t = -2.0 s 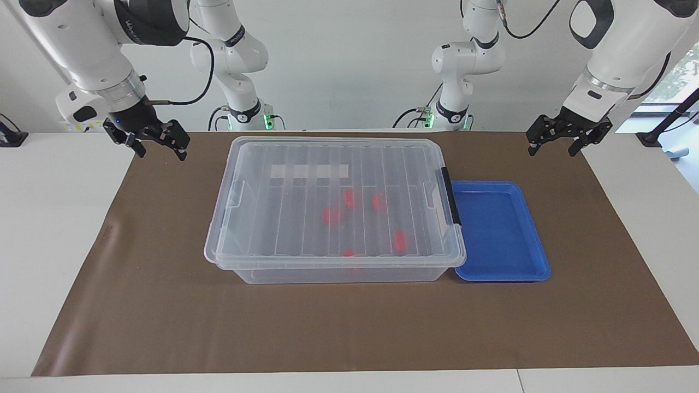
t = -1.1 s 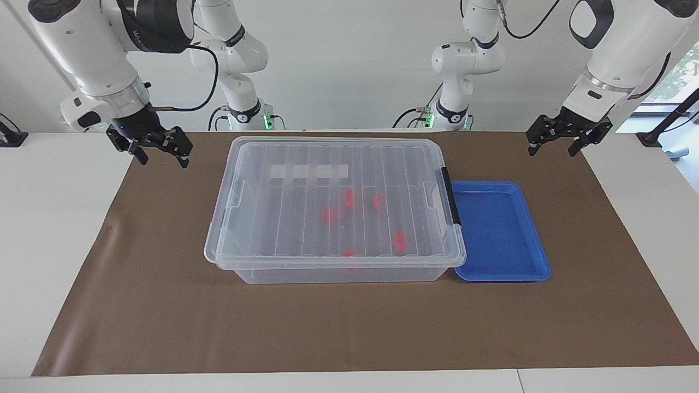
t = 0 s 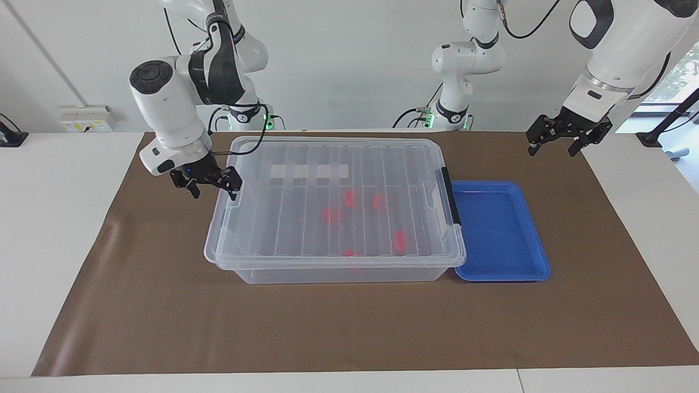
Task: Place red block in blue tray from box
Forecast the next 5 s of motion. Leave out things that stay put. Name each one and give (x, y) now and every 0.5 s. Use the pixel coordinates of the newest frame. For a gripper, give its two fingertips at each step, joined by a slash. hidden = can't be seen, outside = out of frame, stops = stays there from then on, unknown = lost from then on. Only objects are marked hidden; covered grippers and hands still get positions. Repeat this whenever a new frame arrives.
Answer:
clear plastic lid: (334, 198) (334, 198) (320, 197) (300, 196) (273, 196) (257, 194) (249, 195) stops
robot's left gripper: (535, 151)/(573, 151) (535, 151)/(573, 151) (535, 151)/(573, 151) (535, 151)/(573, 151) (535, 151)/(573, 151) (533, 152)/(571, 152) (479, 166)/(517, 168) (409, 186)/(443, 188) (385, 218)/(415, 221) (382, 233)/(411, 235) (385, 238)/(412, 240)
robot's right gripper: (198, 196)/(232, 198) (198, 199)/(231, 201) (179, 202)/(213, 202) (159, 203)/(193, 201) (129, 200)/(164, 197) (115, 198)/(151, 194) (105, 196)/(142, 193) (101, 196)/(138, 192) (96, 192)/(134, 187) (127, 170)/(167, 167) (149, 160)/(188, 159)

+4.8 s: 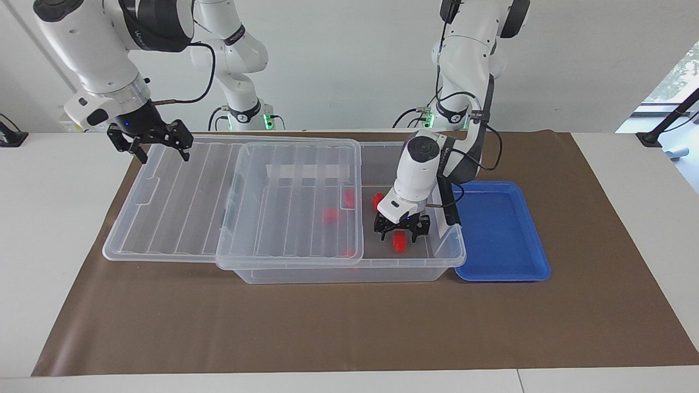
clear plastic lid: (246, 195) (246, 195) (246, 195) (246, 195) (246, 195) (246, 195) (258, 196) (280, 197) (306, 198) (322, 198) (331, 198)
red block: (400, 240) (400, 240) (412, 225) (440, 201) (479, 208) (496, 222) (495, 233) stops
robot's left gripper: (384, 239)/(412, 240) (391, 241)/(407, 241) (396, 232)/(407, 231) (433, 199)/(445, 198) (478, 205)/(490, 205) (489, 219)/(500, 219) (489, 233)/(500, 233) (483, 232)/(504, 232) (493, 210)/(526, 210) (509, 173)/(547, 174) (521, 160)/(560, 160)
robot's right gripper: (146, 160)/(185, 158) (155, 160)/(194, 159) (150, 163)/(182, 162) (122, 176)/(123, 176) (111, 187)/(111, 187) (120, 191)/(121, 191) (142, 195)/(143, 195) (164, 198)/(164, 199) (190, 200)/(190, 200) (207, 199)/(207, 199) (215, 198)/(215, 198)

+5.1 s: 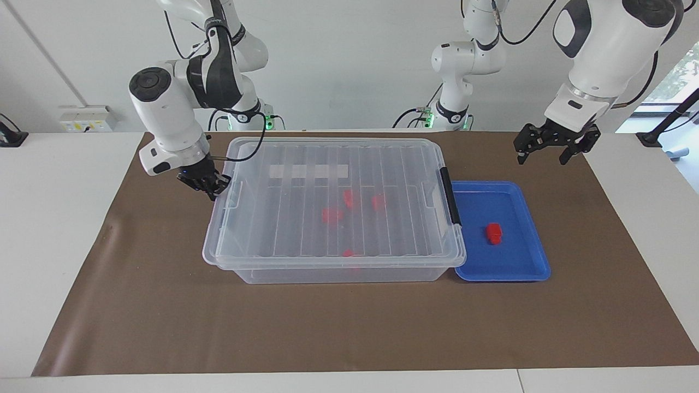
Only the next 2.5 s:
robot's right gripper: (215, 198)/(215, 198) (219, 198)/(219, 198) (212, 193)/(212, 193) (172, 167)/(173, 167) (144, 157)/(169, 160) (138, 155)/(175, 157)

